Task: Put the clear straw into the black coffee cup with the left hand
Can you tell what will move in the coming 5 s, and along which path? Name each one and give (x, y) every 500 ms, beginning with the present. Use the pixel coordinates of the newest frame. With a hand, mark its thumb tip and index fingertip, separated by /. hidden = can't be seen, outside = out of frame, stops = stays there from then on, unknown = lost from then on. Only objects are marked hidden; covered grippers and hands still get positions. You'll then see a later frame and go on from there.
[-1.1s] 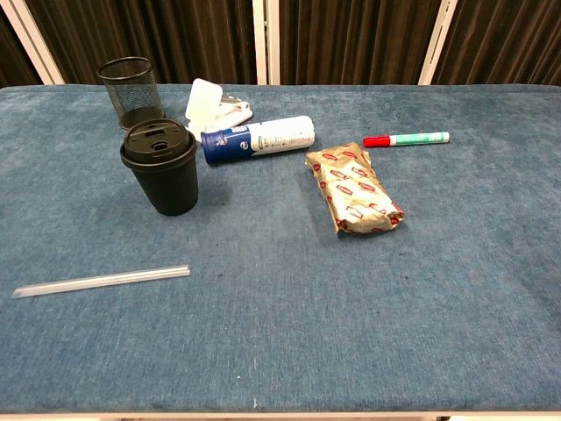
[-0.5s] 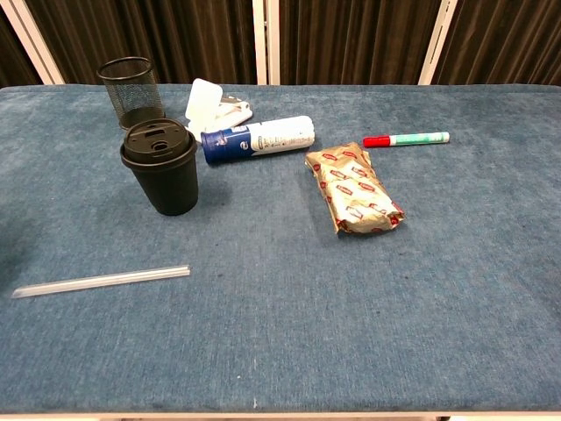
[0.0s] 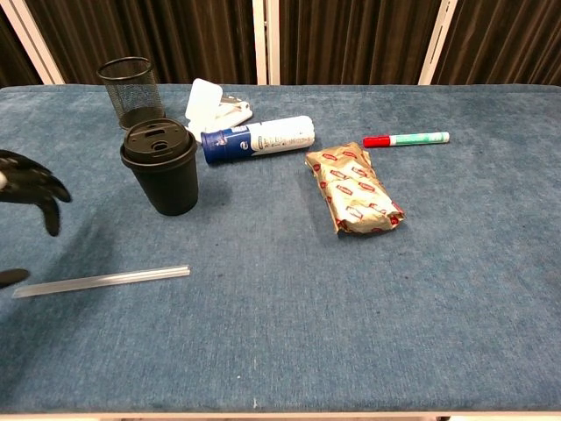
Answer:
clear plastic straw: (102, 281) (102, 281) (102, 281) (96, 278) (68, 245) (52, 131) (101, 31) (139, 41) (140, 54) (146, 68) (160, 145)
left robot hand: (26, 275)/(54, 233) (110, 283)/(126, 252) (124, 288)/(134, 262) (121, 289)/(126, 271) (95, 251)/(97, 238) (71, 124)/(71, 113) (104, 8)/(100, 2) (139, 13)/(132, 8) (141, 32)/(132, 25) (147, 53)/(139, 42) (151, 67)/(167, 50)

